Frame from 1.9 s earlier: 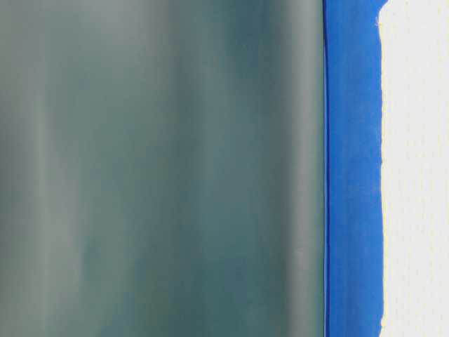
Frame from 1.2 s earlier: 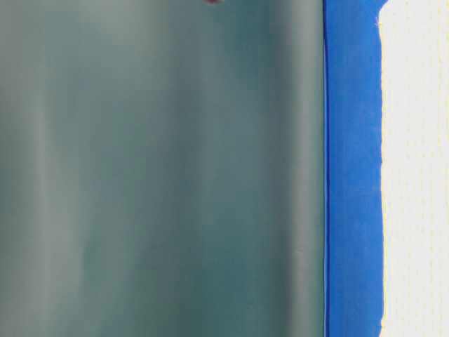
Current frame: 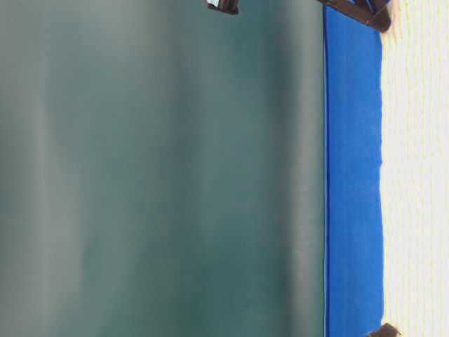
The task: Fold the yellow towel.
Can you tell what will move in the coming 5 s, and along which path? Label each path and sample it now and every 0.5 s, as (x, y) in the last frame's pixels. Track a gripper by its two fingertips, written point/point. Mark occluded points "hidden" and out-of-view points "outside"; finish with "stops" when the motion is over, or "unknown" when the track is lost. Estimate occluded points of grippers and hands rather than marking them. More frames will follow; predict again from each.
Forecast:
yellow striped towel: (417, 168) (414, 168) (405, 169) (396, 170) (406, 165) (422, 175) (433, 158) (445, 141) stops
left gripper: (398, 331)/(389, 325) (380, 331)/(374, 326) (353, 333)/(348, 330) (328, 336)/(323, 333) outside outside outside outside outside outside outside
right gripper: (389, 27)/(384, 32) (372, 30)/(367, 35) (354, 30)/(348, 35) (347, 25)/(341, 29) outside outside outside outside outside outside outside

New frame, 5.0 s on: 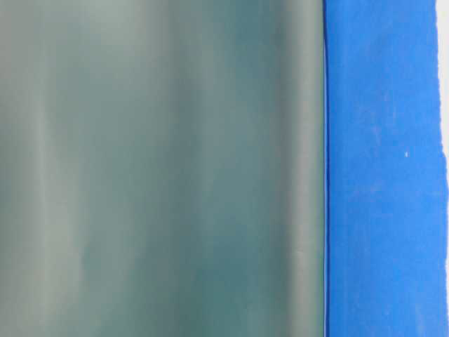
yellow striped towel: (445, 140) (445, 140) (441, 138) (429, 141) (391, 164) (374, 182) (375, 145) (362, 76) (365, 55) (382, 71) (393, 116)
left gripper: outside outside outside outside outside (302, 285)/(296, 279) (303, 156)/(297, 150) (302, 27)/(296, 26) (317, 0)/(311, 0) (383, 0)/(376, 0) (417, 82)/(408, 77)
right gripper: outside outside outside outside (312, 0)/(308, 1) (290, 57)/(285, 61) (264, 102)/(259, 107) (267, 115)/(262, 119) (263, 110)/(258, 114) (275, 107)/(270, 112) (283, 146)/(278, 151)

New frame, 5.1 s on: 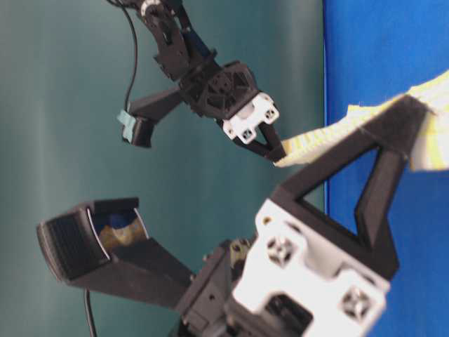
yellow striped towel: (396, 128) (400, 139) (401, 167) (401, 167) (401, 167) (401, 167) (401, 167) (401, 167) (399, 168) (398, 169) (387, 171)
left gripper: (425, 104)/(415, 98) (444, 139)/(435, 130) (448, 171)/(448, 157) (334, 247)/(326, 234) (278, 265)/(269, 258) (286, 253)/(278, 248) (325, 216)/(318, 213) (351, 202)/(345, 197) (357, 205)/(352, 201) (354, 206)/(350, 202) (326, 208)/(321, 204)
right gripper: (286, 157)/(280, 161) (295, 169)/(289, 174) (301, 177)/(295, 182) (277, 140)/(270, 145) (273, 93)/(266, 99) (286, 94)/(280, 99) (333, 117)/(327, 122) (360, 136)/(355, 141) (358, 135)/(352, 139) (355, 137)/(350, 142) (331, 142)/(326, 146)

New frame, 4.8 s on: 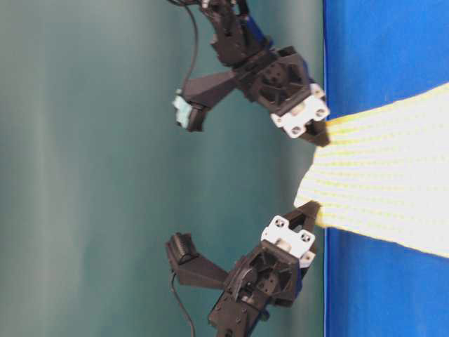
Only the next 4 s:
yellow striped towel: (386, 171) (389, 171) (405, 171) (414, 171) (421, 173) (427, 173) stops
left gripper: (320, 206)/(315, 201) (337, 214)/(332, 209) (388, 230)/(381, 223) (414, 241)/(409, 235) (433, 250)/(430, 245) (448, 260)/(448, 254) (419, 273)/(417, 259) (297, 296)/(286, 284) outside
right gripper: (329, 142)/(323, 146) (336, 141)/(330, 146) (367, 126)/(359, 132) (396, 118)/(389, 125) (425, 113)/(419, 120) (448, 109)/(441, 115) (420, 103)/(398, 109) (305, 70)/(283, 93) outside

